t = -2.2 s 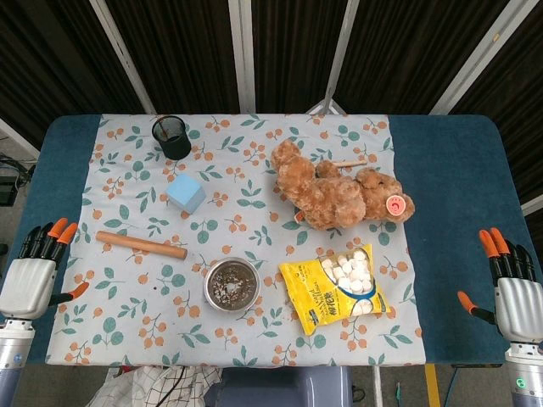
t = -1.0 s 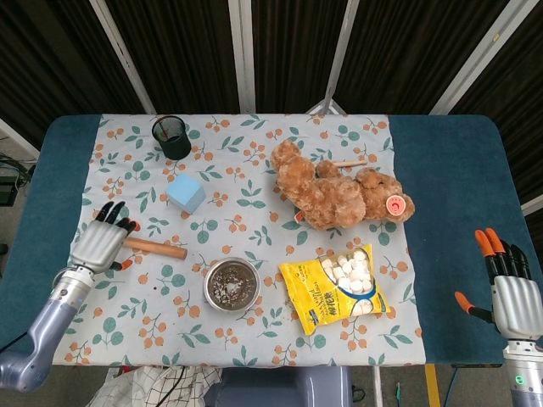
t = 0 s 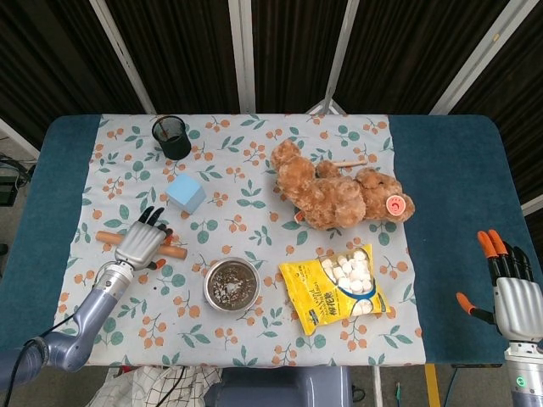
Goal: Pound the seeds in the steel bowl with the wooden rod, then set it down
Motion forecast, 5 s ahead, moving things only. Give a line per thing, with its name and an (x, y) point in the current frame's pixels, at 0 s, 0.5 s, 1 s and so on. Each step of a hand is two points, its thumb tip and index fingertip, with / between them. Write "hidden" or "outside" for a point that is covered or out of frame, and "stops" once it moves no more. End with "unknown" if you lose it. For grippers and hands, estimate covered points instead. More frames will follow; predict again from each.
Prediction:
wooden rod: (142, 245) (142, 245) (142, 248) (147, 256) (156, 249) (161, 237) (172, 225) (210, 241) (231, 262) (233, 269) (232, 274)
left robot hand: (163, 261)/(171, 237) (167, 261)/(175, 237) (173, 258)/(177, 241) (180, 257)/(182, 239) (184, 245)/(185, 226) (182, 231)/(178, 211) (185, 226)/(181, 205) (215, 236)/(210, 220) (237, 256)/(233, 242) (241, 265)/(238, 250) (242, 270)/(240, 256)

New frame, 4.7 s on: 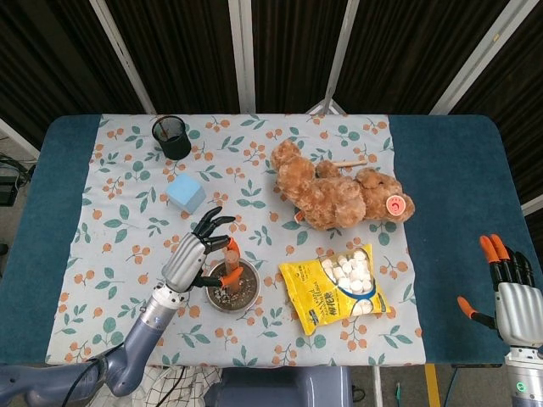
wooden rod: (232, 272) (233, 275) (238, 273) (235, 277) (236, 278) (236, 272) (234, 276) (233, 276) (234, 269) (186, 241) (135, 238)
left robot hand: (242, 268)/(238, 254) (243, 271)/(241, 257) (250, 271)/(248, 257) (246, 276)/(244, 261) (248, 277)/(245, 262) (249, 270)/(246, 255) (246, 274)/(243, 259) (245, 275)/(243, 260) (248, 265)/(245, 251) (205, 242)/(205, 226) (158, 235)/(160, 220)

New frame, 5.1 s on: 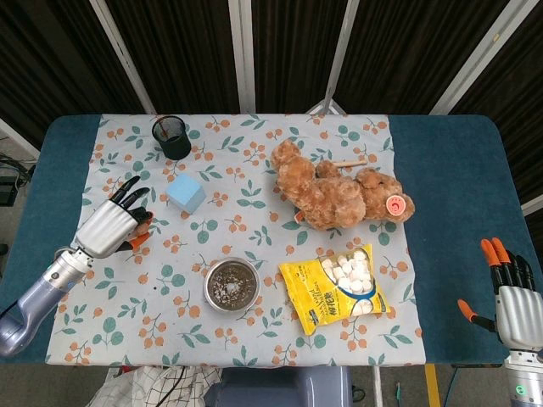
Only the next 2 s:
wooden rod: (125, 238) (124, 241) (136, 236) (159, 226) (161, 218)
left robot hand: (148, 235)/(150, 220) (150, 242)/(157, 230) (160, 234)/(175, 210) (164, 229)/(178, 201) (166, 235)/(178, 197)

